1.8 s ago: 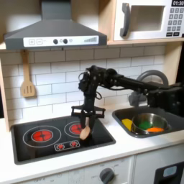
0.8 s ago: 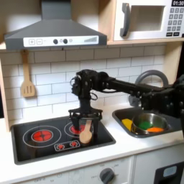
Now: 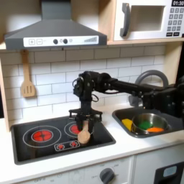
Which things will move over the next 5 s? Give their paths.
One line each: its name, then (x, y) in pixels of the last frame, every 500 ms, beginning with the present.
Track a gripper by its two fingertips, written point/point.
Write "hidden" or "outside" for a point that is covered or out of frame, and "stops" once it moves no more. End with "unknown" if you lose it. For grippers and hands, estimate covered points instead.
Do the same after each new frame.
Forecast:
wooden spoon: (85, 130) (87, 132) (89, 134) (87, 127) (80, 109) (71, 97) (69, 90) (67, 85) (68, 81) (68, 78) (67, 76)
gripper: (80, 128)/(85, 128) (82, 129)/(86, 129) (83, 130)/(86, 129) (80, 121)/(84, 120) (74, 106)/(77, 105) (66, 96)/(70, 95) (62, 89)/(66, 88) (63, 84)/(67, 83) (64, 82)/(67, 80) (63, 78)/(66, 77) (63, 75)/(67, 74)

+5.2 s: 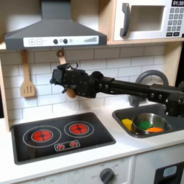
wooden spoon: (67, 75) (67, 73) (68, 72) (68, 71) (68, 71) (69, 71) (68, 71) (69, 71) (69, 71) (67, 71) (63, 71)
gripper: (62, 75)/(66, 74) (64, 71)/(67, 70) (64, 70)/(68, 69) (64, 70)/(67, 69) (65, 70)/(69, 69) (65, 71)/(68, 69) (64, 71)/(67, 70) (64, 70)/(67, 69) (65, 70)/(68, 69) stops

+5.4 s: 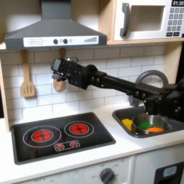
wooden spoon: (60, 71) (61, 72) (67, 71) (66, 71) (60, 71) (60, 71) (66, 71) (65, 71) (64, 71) (62, 71) (64, 71)
gripper: (61, 74)/(73, 70) (62, 74)/(76, 69) (65, 78)/(80, 74) (74, 95)/(89, 92) (76, 101)/(91, 97) (75, 105)/(83, 105) (76, 124)/(76, 124) (74, 131)/(74, 131) (74, 135)/(74, 135) (71, 140)/(71, 140) (70, 142)/(70, 142)

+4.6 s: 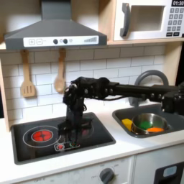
wooden spoon: (61, 72) (64, 71) (63, 71) (61, 71) (61, 71) (61, 71) (64, 71) (66, 71) (65, 71) (63, 71) (61, 71)
gripper: (71, 141)/(71, 141) (70, 142)/(70, 142) (68, 142)/(68, 142) (69, 141)/(69, 141) (71, 136)/(71, 136) (66, 134)/(66, 134) (61, 135)/(61, 135) (60, 140)/(60, 140) (58, 141)/(58, 141) (57, 142)/(57, 142) (56, 143)/(56, 143)

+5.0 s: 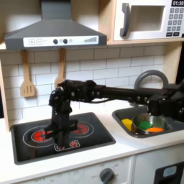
wooden spoon: (61, 71) (62, 71) (64, 71) (65, 71) (65, 71) (64, 71) (63, 71) (62, 71) (62, 71) (64, 71) (64, 71)
gripper: (56, 143)/(56, 143) (59, 140)/(59, 140) (78, 125)/(78, 125) (102, 120)/(103, 120) (115, 115)/(126, 115) (126, 109)/(141, 112) (127, 121)/(142, 123) (130, 134)/(145, 134) (129, 133)/(144, 133) (129, 131)/(144, 130) (132, 128)/(146, 127)

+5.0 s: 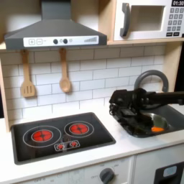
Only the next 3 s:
gripper: (132, 128)/(146, 127) (133, 128)/(147, 127) (133, 131)/(147, 131) (132, 130)/(146, 130) (131, 132)/(145, 132) (130, 131)/(134, 131) (123, 118)/(123, 118)

